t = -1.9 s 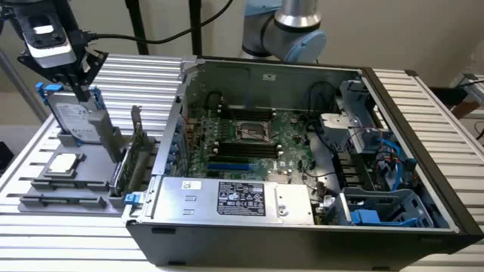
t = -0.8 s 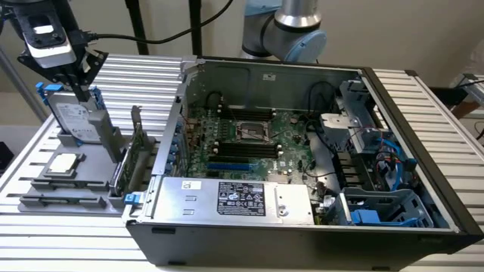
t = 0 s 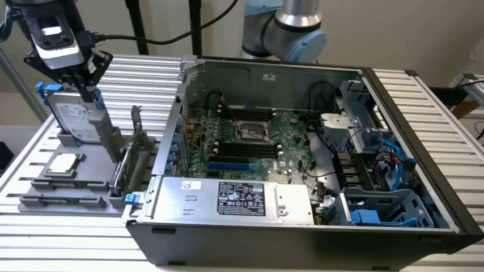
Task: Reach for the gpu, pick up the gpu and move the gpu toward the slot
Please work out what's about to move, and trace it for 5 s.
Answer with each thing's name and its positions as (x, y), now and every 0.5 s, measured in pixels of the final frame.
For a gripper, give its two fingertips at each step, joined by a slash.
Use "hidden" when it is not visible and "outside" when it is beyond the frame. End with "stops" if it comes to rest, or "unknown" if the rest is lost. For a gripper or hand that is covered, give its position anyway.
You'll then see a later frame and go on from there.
gripper: (92, 100)/(92, 100) (103, 103)/(102, 103) (106, 109)/(106, 109) (104, 116)/(104, 116) (107, 119)/(107, 119) (112, 122)/(112, 122) (112, 122)/(112, 122) (112, 122)/(112, 122) (112, 122)/(112, 122) (113, 123)/(112, 122) (118, 123)/(106, 122)

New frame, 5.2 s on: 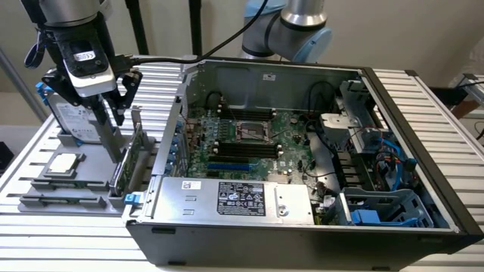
gripper: (120, 123)/(105, 122) (120, 123)/(104, 122) (120, 123)/(104, 122) (120, 123)/(104, 122) (121, 124)/(105, 124) (122, 128)/(107, 127) (124, 132)/(109, 131) (126, 135)/(111, 135) (128, 139)/(113, 138) (129, 142)/(115, 141) (131, 145)/(116, 145)

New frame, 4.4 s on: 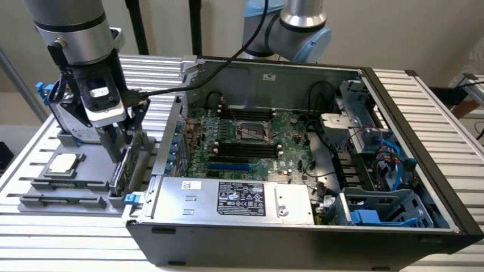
gripper: (129, 141)/(114, 141) (130, 145)/(116, 144) (132, 148)/(117, 147) (133, 151)/(119, 150) (133, 153)/(119, 153) (132, 155)/(118, 154) (132, 156)/(118, 155) stops

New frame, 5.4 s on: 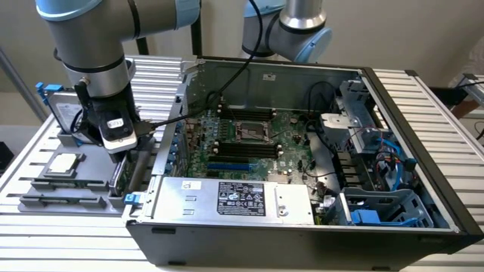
graphics card: (128, 159) (128, 159) (128, 159) (128, 159) (128, 159) (127, 159) (127, 159) (127, 158) (126, 156) (124, 153) (122, 149)
gripper: (131, 159)/(122, 158) (130, 159)/(122, 158) (130, 159)/(122, 158) (130, 159)/(121, 159) (130, 159)/(121, 159) (130, 159)/(121, 158) (130, 159)/(121, 158) (130, 159)/(121, 158) (129, 157)/(120, 156) (128, 154)/(119, 153) (125, 148)/(116, 147)

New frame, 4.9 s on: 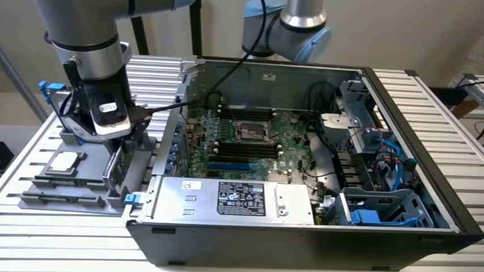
graphics card: (123, 150) (118, 145) (114, 139) (113, 131) (113, 124) (121, 115) (129, 106) (137, 97) (146, 89) (160, 86) (175, 86)
gripper: (126, 150)/(117, 149) (122, 142)/(113, 141) (119, 134)/(109, 133) (117, 125)/(107, 124) (118, 115)/(108, 114) (122, 105)/(112, 103) (129, 93)/(118, 92) (140, 82)/(128, 80) (153, 73)/(141, 71) (169, 71)/(157, 69) (185, 71)/(173, 69)

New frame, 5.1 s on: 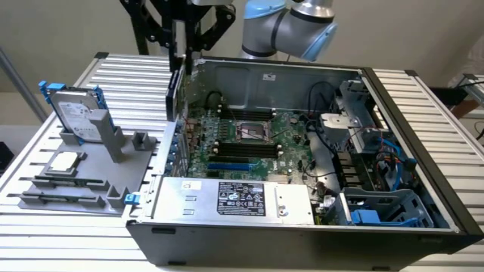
graphics card: (178, 86) (194, 87) (208, 88) (220, 89) (233, 90) (245, 90) (254, 93) (263, 96) (270, 101) (275, 105) (279, 108)
gripper: (188, 71)/(176, 69) (204, 71)/(192, 70) (219, 71)/(207, 70) (231, 71)/(220, 69) (241, 70)/(230, 69) (251, 72)/(240, 71) (260, 76)/(250, 75) (267, 80)/(257, 79) (274, 85)/(264, 84) (280, 90)/(271, 89) (282, 93)/(273, 92)

